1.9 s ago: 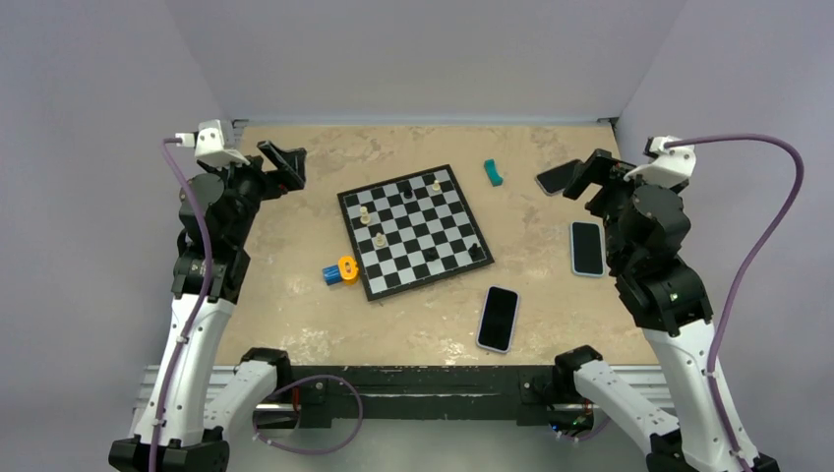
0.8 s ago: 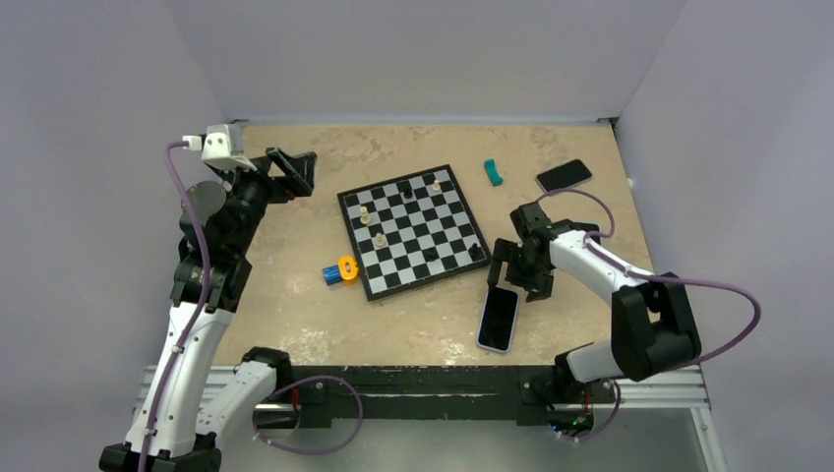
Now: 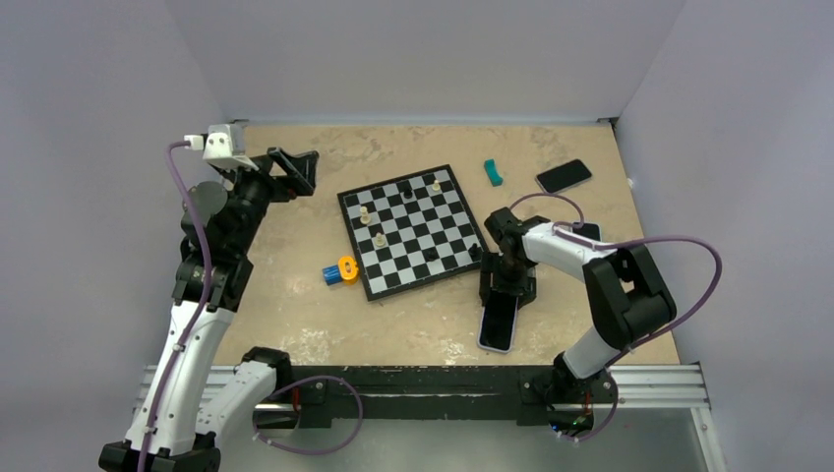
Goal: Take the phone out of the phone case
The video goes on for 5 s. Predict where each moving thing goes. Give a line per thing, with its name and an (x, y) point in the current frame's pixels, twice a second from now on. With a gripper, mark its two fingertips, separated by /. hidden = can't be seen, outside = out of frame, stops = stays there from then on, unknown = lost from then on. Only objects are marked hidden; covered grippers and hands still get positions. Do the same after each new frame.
black smartphone: (498, 319) (495, 322) (483, 291) (472, 265) (459, 240) (451, 239) (452, 249) (438, 275) (426, 291) (423, 248) (410, 235)
lavender phone case: (498, 319) (495, 322) (483, 291) (472, 265) (459, 240) (451, 239) (452, 249) (438, 275) (426, 291) (423, 248) (410, 235)
robot's left gripper: (275, 154)/(315, 152) (281, 155)/(321, 154) (310, 158)/(344, 161) (402, 194)/(426, 218) (435, 227)/(451, 253) (450, 241)/(451, 243) (454, 248)/(455, 251) (435, 275)/(435, 277) (423, 286)/(424, 291) (359, 250)/(383, 250) (394, 225)/(398, 226)
robot's right gripper: (486, 307)/(515, 310) (481, 309)/(511, 309) (479, 270)/(505, 274) (476, 253)/(502, 258) (458, 226)/(480, 233) (452, 224)/(474, 232) (470, 228)/(498, 221) (449, 259)/(460, 240) (433, 286)/(433, 284) (431, 244)/(432, 243) (418, 233)/(418, 233)

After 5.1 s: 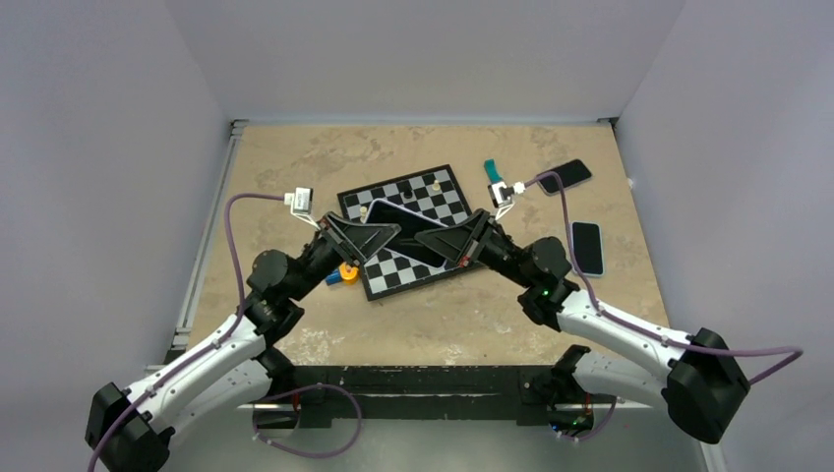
black smartphone: (408, 233) (413, 270) (409, 281) (424, 241) (428, 244) (422, 253) (427, 256) (426, 254) (432, 257) (433, 256) (428, 233)
lavender phone case: (408, 233) (413, 270) (409, 281) (424, 241) (428, 244) (422, 253) (427, 256) (426, 254) (432, 257) (432, 256) (428, 232)
robot's left gripper: (397, 224)/(398, 224) (410, 254)/(410, 257) (400, 259)/(408, 276) (413, 263)/(415, 267) (416, 273)/(417, 275) (410, 279)/(411, 286) (404, 284)/(406, 292) (407, 293)/(406, 295) (414, 298)/(412, 302) (419, 291)/(418, 295) (418, 262)/(420, 266)
robot's right gripper: (416, 235)/(415, 235) (410, 269)/(414, 253) (408, 282)/(408, 280) (421, 234)/(421, 233) (426, 242)/(430, 236) (425, 232)/(425, 231) (430, 232)/(430, 231) (429, 232)/(428, 231) (433, 236)/(431, 236) (431, 232)/(428, 231) (414, 205)/(413, 203)

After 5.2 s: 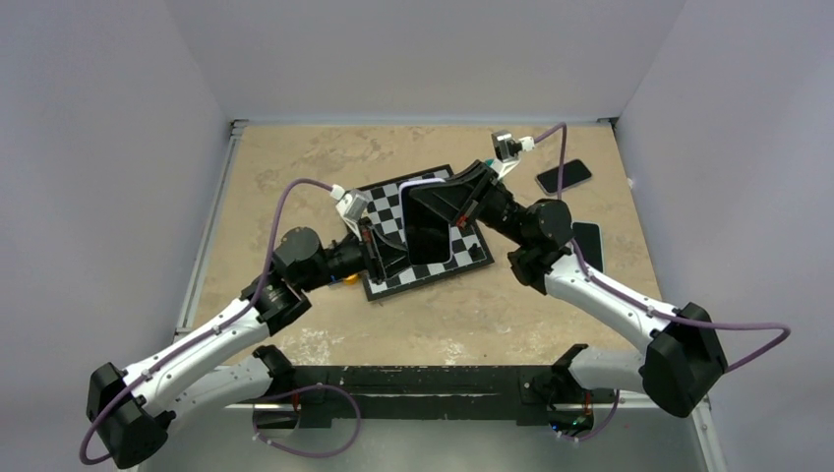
black smartphone: (426, 223) (420, 224) (439, 226) (443, 228) (444, 228) (445, 226) (431, 215) (417, 205) (416, 216) (385, 219) (318, 200)
lavender phone case: (426, 222) (418, 223) (438, 226) (443, 228) (444, 228) (445, 226) (431, 214) (417, 203) (422, 184) (442, 183) (473, 227)
robot's left gripper: (421, 250)/(422, 251) (398, 235)/(400, 235) (398, 268)/(403, 278) (421, 272)/(422, 276) (428, 271)/(432, 273) (445, 257)/(446, 257) (429, 238)/(429, 238) (420, 233)/(420, 233) (421, 231)/(421, 231) (394, 264)/(395, 264) (315, 218)/(316, 218)
robot's right gripper: (409, 193)/(408, 191) (413, 187)/(411, 187) (434, 188)/(433, 188) (431, 190)/(431, 191) (432, 189)/(431, 189) (435, 193)/(434, 193) (440, 232)/(443, 222) (443, 240)/(444, 235) (422, 229)/(422, 228) (455, 177)/(457, 178) (481, 251)/(483, 251)

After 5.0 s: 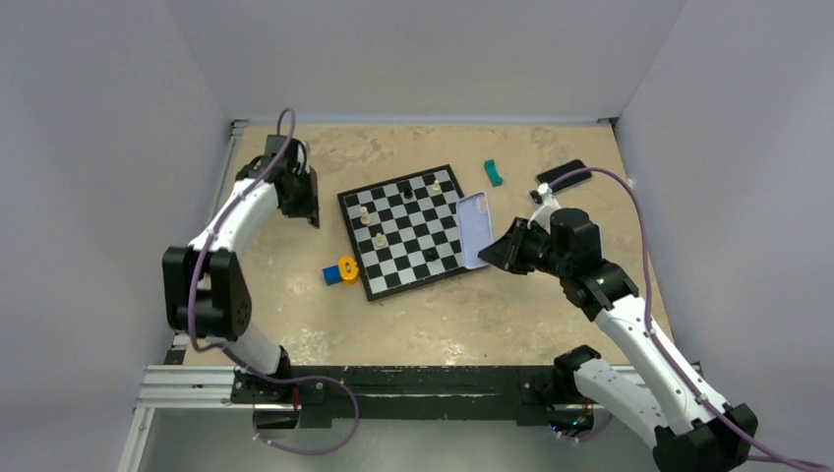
black smartphone: (313, 198) (327, 163) (318, 166) (314, 171) (313, 173) hidden hidden hidden hidden hidden hidden
lavender phone case: (476, 231) (447, 289) (448, 309) (451, 319) (448, 324) stops
robot's left gripper: (313, 214)/(314, 214) (324, 182)/(325, 182) (313, 179)/(318, 179) (286, 182)/(310, 181) (306, 144)/(346, 145) (311, 169)/(350, 172) (320, 169)/(357, 173) (335, 172)/(370, 179) (339, 173)/(374, 180) stops
robot's right gripper: (481, 253)/(483, 254) (461, 311)/(463, 311) (458, 323)/(460, 323) (463, 336)/(465, 336) (448, 354)/(463, 361) (451, 326)/(475, 336) (504, 234)/(530, 255) (543, 161)/(563, 186) (550, 163)/(570, 186) (548, 163)/(569, 186) (547, 175)/(569, 196)

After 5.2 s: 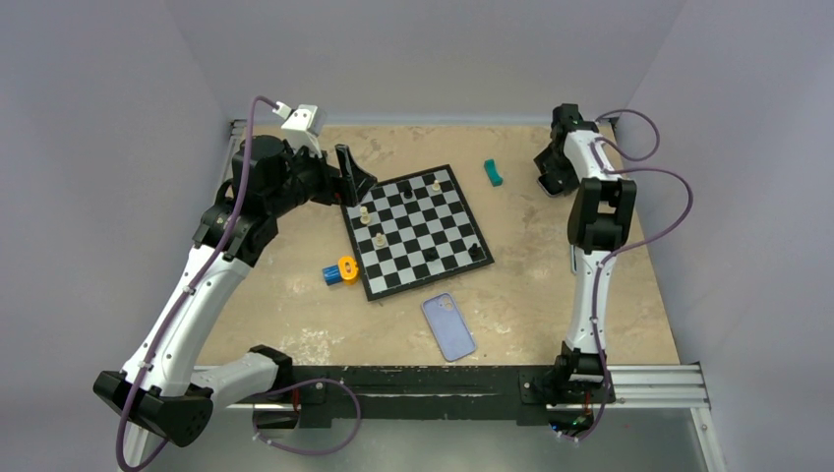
black smartphone in clear case: (564, 177) (549, 199) (534, 218) (534, 217) (525, 221) (484, 232) (464, 239) (455, 236) (449, 238) (444, 240) (439, 241)
robot's left gripper: (342, 172)/(376, 179) (342, 174)/(376, 181) (342, 173)/(376, 180) (341, 173)/(375, 180) (382, 186)/(402, 192) (449, 250)/(467, 262) (455, 251)/(457, 253) (442, 240)/(443, 241) (433, 257)/(434, 259) (417, 266)/(419, 274) (417, 279)/(417, 281)
robot's right gripper: (547, 175)/(568, 195) (525, 217)/(549, 235) (523, 206)/(551, 224) (528, 207)/(550, 218) (522, 201)/(544, 213) (481, 217)/(498, 231) (460, 224)/(475, 239) (464, 220)/(488, 219) (450, 225)/(451, 224) stops

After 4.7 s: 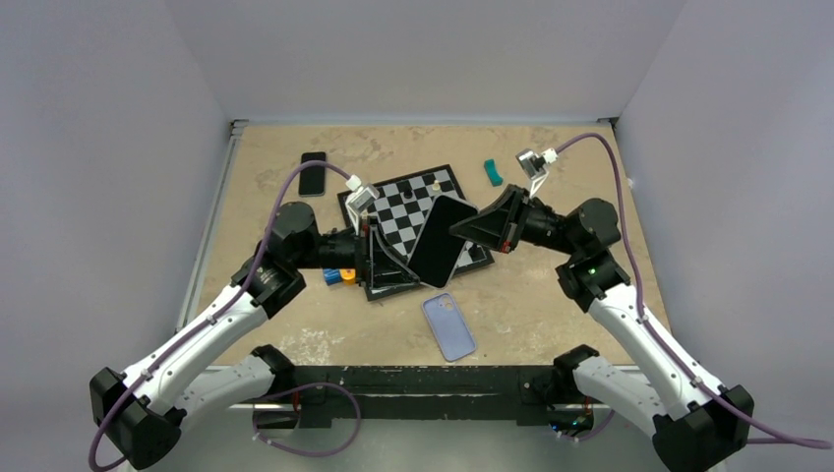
black smartphone in clear case: (442, 241) (439, 243) (439, 247) (435, 249) (426, 251) (422, 244) (422, 231) stops
robot's left gripper: (418, 272)/(419, 279) (418, 283)/(418, 285) (421, 291)/(420, 294) (422, 286)/(421, 289) (416, 293)/(415, 297) (413, 292)/(413, 296) (412, 271)/(412, 273) (400, 253)/(411, 271) (415, 267)/(418, 285) (420, 272)/(421, 284) (423, 274)/(423, 278)
robot's right gripper: (451, 226)/(451, 225) (447, 230)/(447, 229) (440, 231)/(437, 231) (440, 231)/(437, 230) (428, 233)/(424, 233) (411, 226)/(408, 229) (414, 207)/(410, 209) (420, 236)/(418, 236) (416, 208)/(416, 208) stops

